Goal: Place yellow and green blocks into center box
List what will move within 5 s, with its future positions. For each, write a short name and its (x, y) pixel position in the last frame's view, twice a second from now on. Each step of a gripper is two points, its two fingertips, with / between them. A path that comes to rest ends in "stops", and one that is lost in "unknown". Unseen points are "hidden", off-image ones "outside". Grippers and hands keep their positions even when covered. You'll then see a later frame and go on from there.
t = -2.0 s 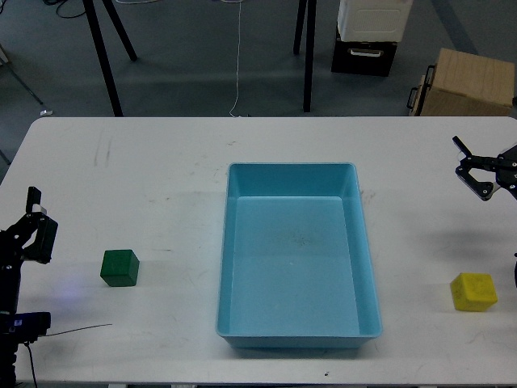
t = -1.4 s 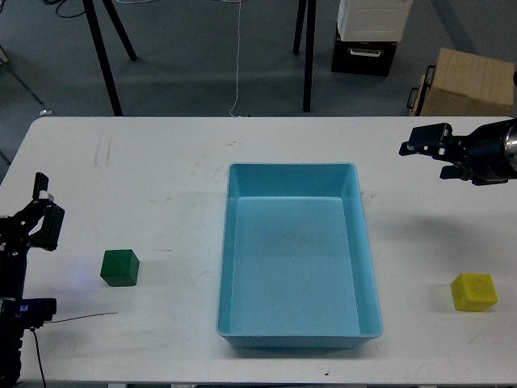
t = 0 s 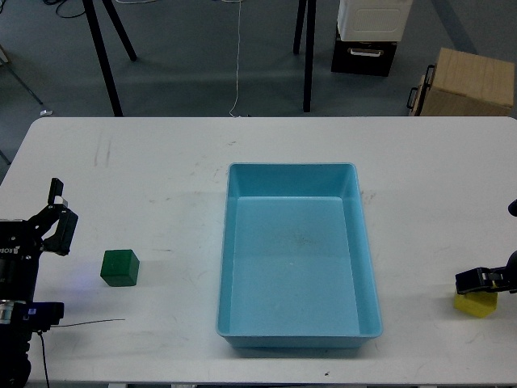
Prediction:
yellow block: (476, 298) (485, 302) (434, 243) (298, 232) (283, 245) (271, 251) stops
robot's left gripper: outside/(60, 182) outside/(60, 181) outside/(61, 182) (9, 179)/(71, 182) (10, 180)/(72, 183) (10, 175)/(72, 179) (6, 158)/(70, 162) (4, 150)/(69, 154) outside/(42, 163) outside outside
robot's right gripper: (460, 285)/(508, 286) (470, 294)/(482, 294) (433, 241)/(433, 241) (285, 222)/(294, 226) (276, 205)/(316, 217) (340, 30)/(350, 85) outside/(476, 33) outside outside outside outside/(508, 207)

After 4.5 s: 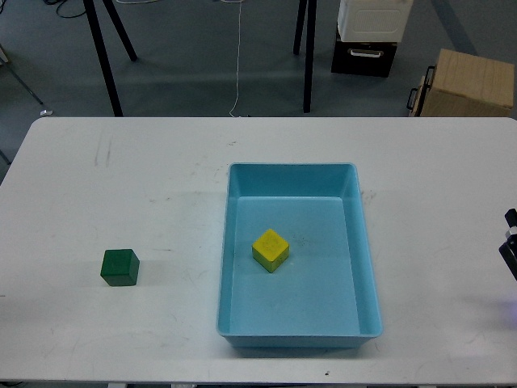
green block: (120, 268) (120, 268) (120, 268) (120, 268) (120, 268) (120, 268) (120, 268) (120, 268) (121, 268) (123, 242) (153, 195)
robot's left gripper: outside outside outside/(9, 92) (105, 66)/(114, 125) (171, 153)/(129, 179) (142, 224)/(93, 233) (143, 239)/(95, 247) (137, 248)/(89, 253) (141, 259)/(96, 266) (125, 264)/(125, 264) (164, 178)/(164, 178)
robot's right gripper: outside/(515, 211) outside/(508, 207) outside/(507, 201) outside/(508, 201) outside/(509, 204) outside/(514, 203) outside/(515, 203) outside/(515, 204) outside/(515, 207) stops

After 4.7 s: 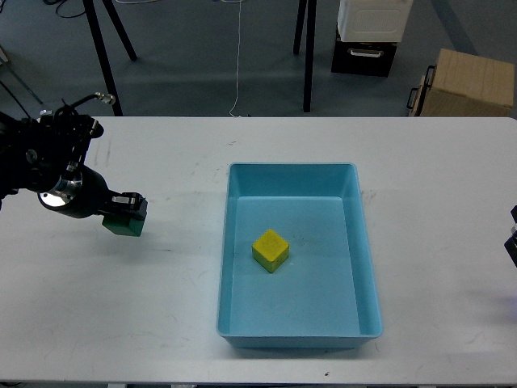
green block: (124, 218) (186, 191) (253, 227) (252, 222) (260, 220) stops
robot's left gripper: (120, 242)/(120, 242) (225, 192)/(225, 192) (263, 213)/(255, 209) (268, 216)/(234, 203) (313, 196)/(268, 187) outside/(367, 21) outside outside outside/(20, 155) outside/(51, 245) outside/(55, 247)
robot's right gripper: outside outside outside outside outside outside outside/(507, 193) outside/(499, 186) outside/(498, 196) outside/(478, 231) outside/(476, 231)

